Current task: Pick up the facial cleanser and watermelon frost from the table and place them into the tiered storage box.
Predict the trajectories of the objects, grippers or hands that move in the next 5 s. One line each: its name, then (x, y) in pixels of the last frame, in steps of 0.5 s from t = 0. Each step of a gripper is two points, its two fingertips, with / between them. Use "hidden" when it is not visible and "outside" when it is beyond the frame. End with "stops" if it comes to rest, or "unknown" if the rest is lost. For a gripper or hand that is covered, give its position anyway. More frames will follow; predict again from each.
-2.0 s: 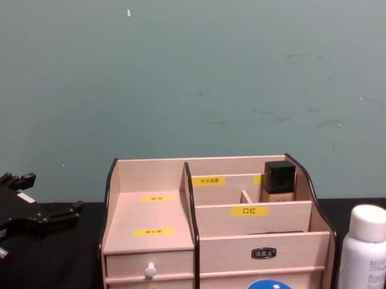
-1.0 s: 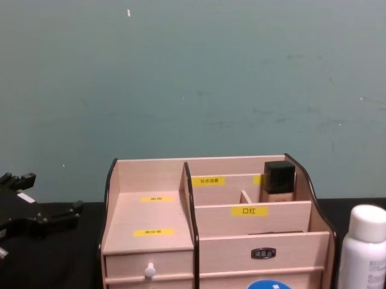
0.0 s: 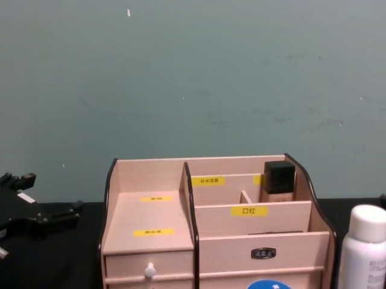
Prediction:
white spray bottle: (364, 265) (364, 265) (364, 265) (364, 265) (364, 265) (364, 265) (364, 265) (364, 265) (364, 265) (365, 264) (365, 252)
robot's right gripper: outside outside outside outside outside (369, 274)/outside (353, 270)/outside (336, 265)/(369, 237) (328, 266)/(361, 237) (332, 261)/(357, 240) (336, 258)/(355, 242)

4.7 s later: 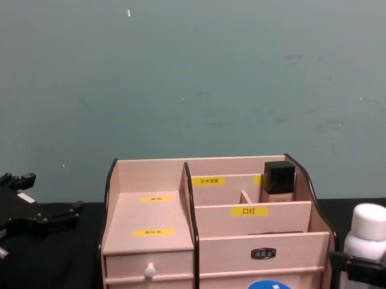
white spray bottle: (366, 264) (364, 245) (362, 226) (350, 201) (295, 155) (254, 134) (233, 139) (225, 142) (222, 152) (221, 164) (220, 175)
robot's right gripper: (335, 259)/(355, 242) (335, 258)/(355, 242) (346, 245)/(365, 229) (322, 184)/(342, 168) (267, 142)/(287, 129) (228, 119)/(249, 109) (210, 128)/(230, 118) (201, 131)/(221, 121) (199, 138)/(219, 129) (196, 160)/(216, 150) (197, 178)/(217, 167)

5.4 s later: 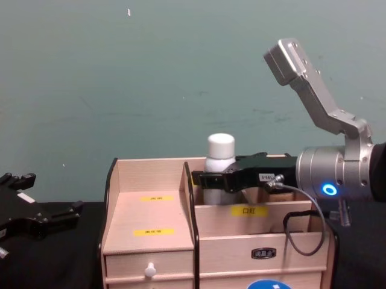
clear jar with blue lid: (269, 288) (269, 288) (269, 288) (269, 288) (269, 288) (269, 288) (269, 288) (269, 288) (269, 288) (270, 287) (258, 276)
robot's right gripper: (197, 177)/(218, 165) (193, 157)/(227, 139) (223, 165)/(259, 144) (270, 250)/(306, 221) outside/(308, 284) outside outside/(294, 282) outside/(280, 282) outside/(278, 285) outside/(276, 287) outside/(274, 280)

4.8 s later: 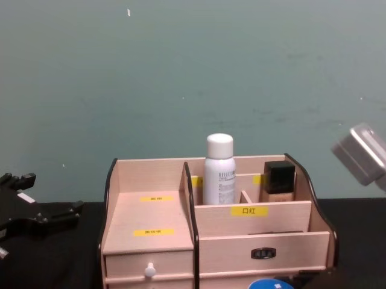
clear jar with blue lid: (271, 287) (238, 260) (206, 232) (174, 205) (151, 199) (150, 200) (150, 202) stops
robot's right gripper: outside/(277, 286) (232, 286)/(257, 257) (194, 226)/(220, 201) (153, 198)/(181, 177) (130, 190)/(158, 171) (129, 192)/(156, 175) (130, 195)/(158, 177) (126, 182)/(164, 156) (131, 160)/(172, 133) (150, 208)/(194, 169) (207, 215)/(252, 180)

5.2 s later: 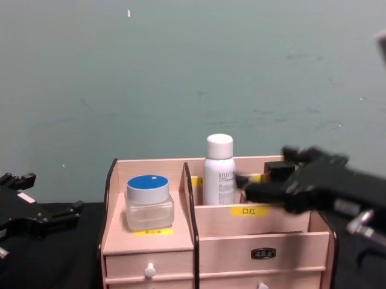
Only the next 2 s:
robot's right gripper: (238, 183)/(284, 156) (306, 138)/(355, 120) (328, 157)/(374, 143) (328, 162)/(374, 148) (328, 161)/(374, 148)

